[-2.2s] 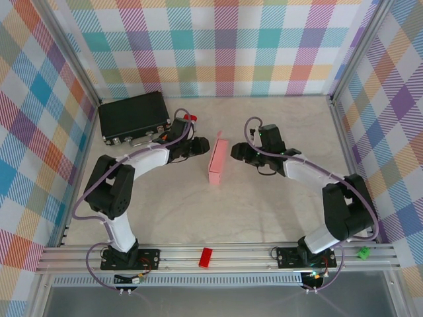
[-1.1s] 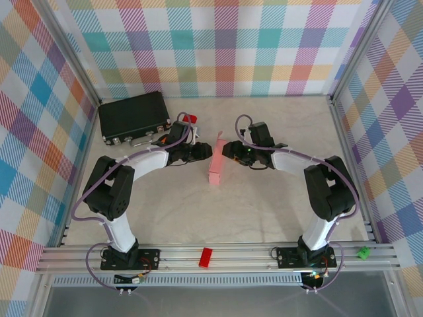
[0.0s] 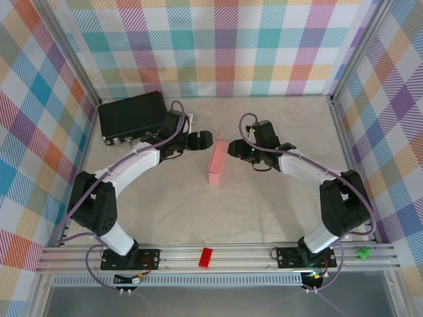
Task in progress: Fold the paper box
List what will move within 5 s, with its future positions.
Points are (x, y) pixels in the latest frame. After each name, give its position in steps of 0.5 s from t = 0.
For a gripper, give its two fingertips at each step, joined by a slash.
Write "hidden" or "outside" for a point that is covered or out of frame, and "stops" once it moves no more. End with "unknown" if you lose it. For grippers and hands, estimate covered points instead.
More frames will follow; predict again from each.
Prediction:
robot's left gripper: (193, 141)/(210, 140) (205, 149)/(223, 153) (210, 151)/(226, 156) (214, 156)/(224, 161) (219, 157)/(226, 167) (224, 162)/(225, 173) (226, 158)/(223, 171) (226, 150)/(224, 169) (195, 126)/(210, 140) (185, 144)/(201, 149) (189, 151)/(202, 153)
robot's right gripper: (229, 150)/(238, 154) (247, 156)/(256, 160) (256, 159)/(265, 164) (257, 161)/(267, 165) (261, 161)/(271, 166) (264, 163)/(274, 168) (265, 166)/(275, 171) (264, 163)/(275, 167) (256, 149)/(267, 149) (245, 154)/(255, 152) (243, 158)/(252, 156)

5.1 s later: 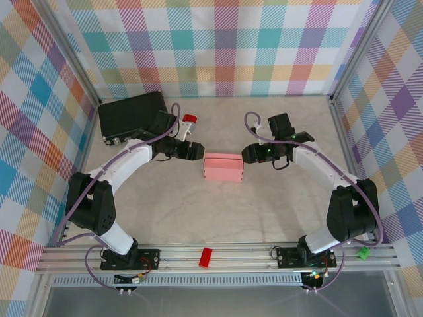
robot's left gripper: (190, 152)/(203, 154) (195, 152)/(206, 154) (199, 155)/(209, 157) (199, 158)/(208, 160) (201, 159)/(206, 161) (202, 161)/(206, 162) (204, 162)/(205, 162) stops
robot's right gripper: (243, 158)/(252, 156) (243, 158)/(251, 156) (244, 159)/(251, 158) (244, 161)/(251, 160) (245, 161)/(249, 160) (244, 161)/(248, 161) stops

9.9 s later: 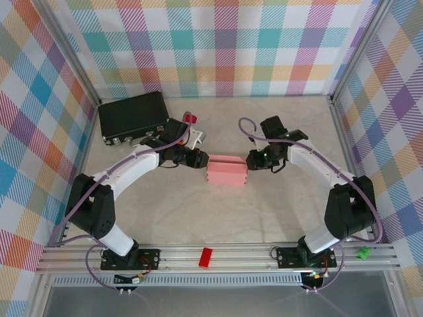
robot's right gripper: (249, 166)/(253, 166) (249, 166)/(252, 166) (248, 167)/(250, 167) (248, 167)/(250, 167) (247, 167)/(249, 167) (246, 169)/(248, 168) stops

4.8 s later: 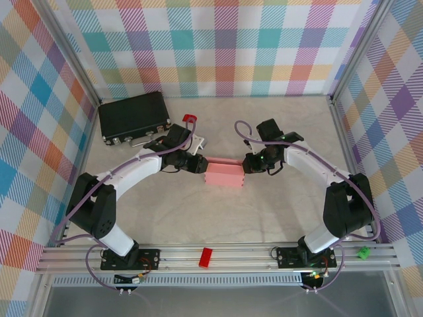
robot's left gripper: (203, 166)/(207, 167) (201, 164)/(207, 166) (199, 161)/(207, 164) (200, 158)/(207, 161) (201, 160)/(206, 162) (203, 160)/(205, 161) (204, 160)/(204, 161) (204, 161)/(205, 162) (204, 163)/(206, 164) stops
robot's right gripper: (244, 171)/(246, 171) (245, 172)/(249, 171) (246, 172)/(251, 171) (247, 169)/(253, 168) (247, 166)/(253, 165) (248, 166)/(251, 166) (248, 166)/(249, 166) stops

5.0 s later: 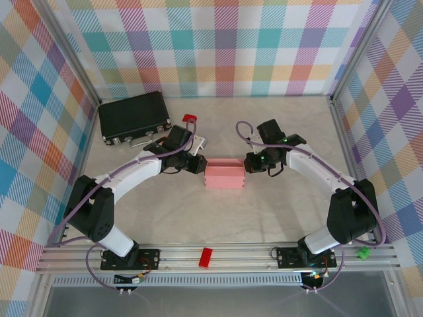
robot's left gripper: (204, 165)/(206, 166) (204, 166)/(205, 167) (204, 167)/(206, 168) (201, 165)/(207, 168) (192, 150)/(209, 163) (209, 148)/(212, 170) (218, 159)/(217, 180) (219, 166)/(219, 179) stops

